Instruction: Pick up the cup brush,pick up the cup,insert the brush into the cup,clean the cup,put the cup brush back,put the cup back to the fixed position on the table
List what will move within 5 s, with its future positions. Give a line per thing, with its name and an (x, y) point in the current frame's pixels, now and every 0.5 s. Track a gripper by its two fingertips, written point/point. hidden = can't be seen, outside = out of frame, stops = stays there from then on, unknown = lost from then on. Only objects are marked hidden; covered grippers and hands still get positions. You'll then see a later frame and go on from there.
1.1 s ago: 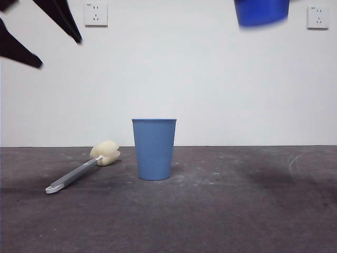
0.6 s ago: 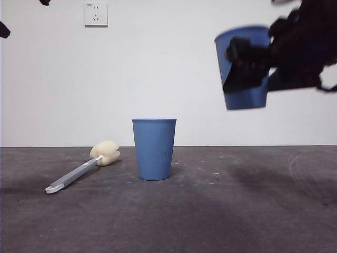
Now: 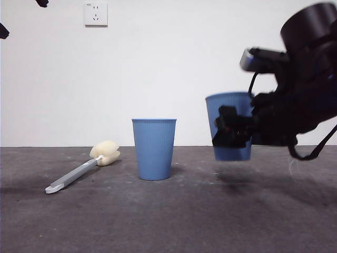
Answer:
blue ribbed plastic cup: (231, 125) (220, 140) (221, 149) stops
left gripper: (46, 6)/(8, 35) (46, 6)/(8, 35) (45, 6)/(8, 35) (45, 7)/(8, 36) (42, 8)/(5, 38) (34, 9)/(0, 40) (18, 26)/(0, 56) (14, 31)/(0, 61) outside outside outside
right gripper: (213, 144)/(244, 143) (203, 157)/(233, 155) (204, 166)/(234, 163) (211, 160)/(247, 160) (237, 124)/(277, 135) outside outside outside outside outside outside

